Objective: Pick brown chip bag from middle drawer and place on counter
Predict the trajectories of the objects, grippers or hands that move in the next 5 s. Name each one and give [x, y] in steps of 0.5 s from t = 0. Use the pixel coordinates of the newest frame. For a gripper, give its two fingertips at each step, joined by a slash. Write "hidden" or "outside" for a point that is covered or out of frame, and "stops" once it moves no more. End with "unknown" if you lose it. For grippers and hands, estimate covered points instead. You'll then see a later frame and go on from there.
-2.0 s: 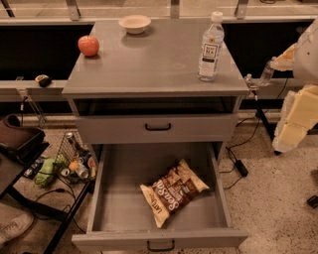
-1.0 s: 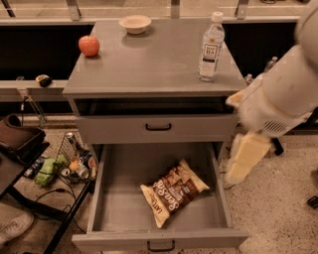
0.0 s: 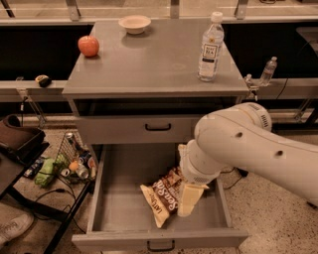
brown chip bag: [174, 191] [174, 191] [174, 191] [174, 191] [173, 190] [172, 190] [171, 190] [171, 190] [173, 188] [176, 180] [177, 162]
robot gripper with yellow fingers: [181, 147]/[183, 215] [175, 156]/[179, 217] [179, 159]/[187, 213] [182, 162]/[192, 209] [178, 168]/[187, 207] [175, 174]/[183, 205] [177, 182]/[182, 202] [178, 186]/[181, 199] [180, 186]/[183, 196] [183, 177]/[186, 187] [187, 157]/[190, 167]

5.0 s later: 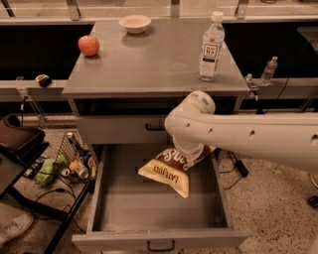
brown chip bag: [177, 162] [184, 133] [188, 114] [184, 97] [164, 64] [147, 30] [139, 6] [141, 11] [142, 26] [143, 43] [144, 49]
robot gripper with yellow fingers: [187, 157]/[190, 167] [193, 131]/[197, 141] [197, 114]/[200, 125] [194, 98]/[198, 110] [177, 62]/[181, 74] [162, 24]/[166, 36] [156, 0]/[160, 10] [153, 4]/[157, 15] [151, 20]/[156, 30] [150, 38]/[155, 47] [148, 41]/[157, 54]

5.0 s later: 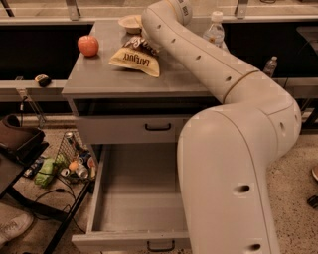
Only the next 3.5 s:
robot gripper with yellow fingers: [148, 41]/[157, 54] [139, 31]/[162, 58] outside outside outside outside outside outside

